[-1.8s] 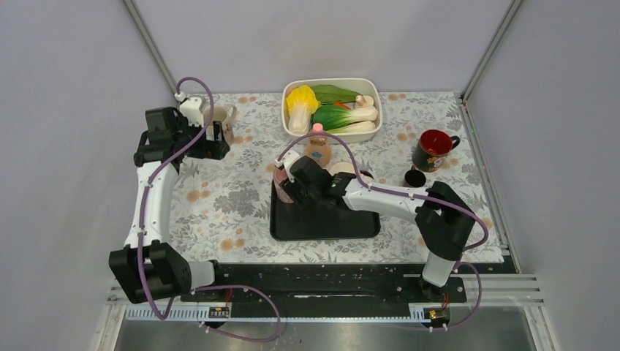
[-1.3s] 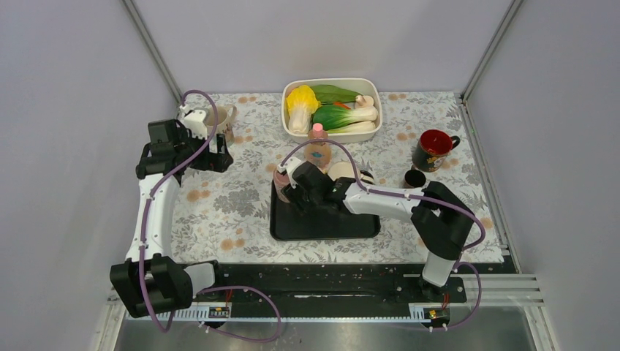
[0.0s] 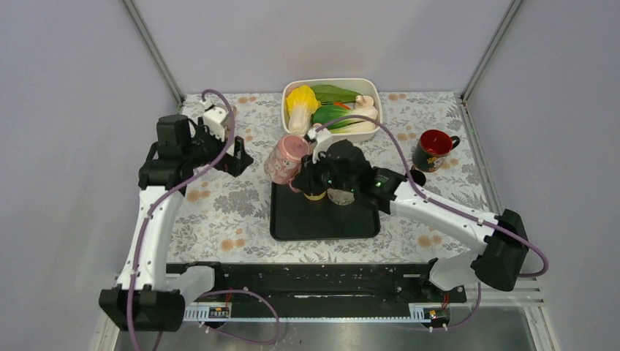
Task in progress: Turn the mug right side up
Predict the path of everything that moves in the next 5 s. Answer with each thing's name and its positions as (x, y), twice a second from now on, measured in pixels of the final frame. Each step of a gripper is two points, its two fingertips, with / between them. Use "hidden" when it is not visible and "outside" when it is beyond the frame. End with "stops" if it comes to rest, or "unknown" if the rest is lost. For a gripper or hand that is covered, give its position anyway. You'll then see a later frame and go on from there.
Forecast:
pink patterned mug: (287, 160) (292, 138) (297, 119) (292, 124) (286, 127) (284, 133) (281, 139) (267, 146) (230, 159) (195, 171) (190, 172)
robot's left gripper: (230, 145)/(253, 159) (243, 120)/(262, 150) (242, 117)/(264, 141) (257, 116)/(274, 141) (263, 114)/(277, 133) (266, 114)/(269, 117) (267, 120)/(269, 123) (261, 137)/(263, 139) (219, 154)/(221, 155) (182, 163)/(184, 164) (174, 164)/(184, 167)
robot's right gripper: (293, 182)/(297, 180) (299, 143)/(302, 143) (296, 145)/(300, 145) (292, 148)/(296, 149) (284, 148)/(287, 149) (281, 148)/(284, 150) (274, 144)/(283, 148) (271, 141)/(293, 147) (290, 143)/(315, 141) (301, 161)/(325, 152) (327, 187)/(346, 168)

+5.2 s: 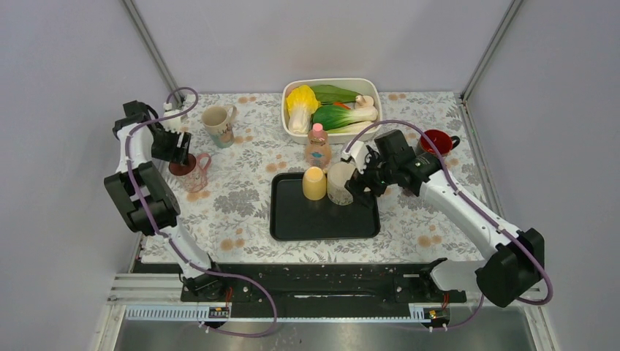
cream floral mug with green interior: (343, 183) (343, 184) (344, 190) (340, 172) (331, 136) (316, 116) (304, 109) (288, 115) (251, 136) (245, 144) (240, 153)
robot's left gripper: (171, 159)/(188, 164) (178, 150)/(199, 158) (192, 149)/(212, 159) (217, 153)/(236, 168) (251, 139)/(267, 154) (281, 123)/(288, 130) (297, 124)/(297, 125) (292, 124)/(293, 124) (258, 143)/(260, 144) (246, 166)/(248, 167) (239, 147)/(252, 159)
robot's right gripper: (354, 201)/(366, 177) (370, 201)/(373, 176) (366, 191)/(367, 188) (365, 196)/(366, 192) (342, 166)/(344, 163) (323, 148)/(325, 146) (305, 146)/(307, 143) (298, 149)/(312, 136) (326, 160)/(349, 147) (330, 195)/(340, 169) (331, 195)/(328, 169)

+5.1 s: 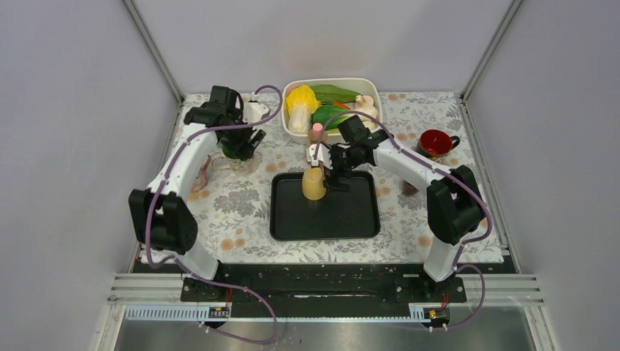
yellow mug: (315, 183) (314, 185) (312, 190) (310, 184) (309, 163) (304, 122) (284, 133) (244, 167) (205, 200) (194, 207) (193, 206)
robot's left gripper: (237, 143)/(252, 157) (236, 154)/(251, 168) (236, 157)/(251, 171) (239, 158)/(253, 172) (251, 152)/(267, 164) (273, 129)/(280, 142) (289, 135)/(289, 135) (251, 146)/(253, 147) (203, 214)/(205, 216) (198, 202)/(216, 215) (221, 147)/(249, 158)
robot's right gripper: (329, 192)/(325, 166) (329, 194)/(324, 173) (327, 193)/(328, 183) (324, 191)/(325, 187) (317, 169)/(319, 166) (303, 145)/(306, 142) (291, 144)/(293, 141) (302, 172)/(321, 154) (320, 189)/(341, 171) (340, 181)/(364, 168) (407, 171)/(438, 174)

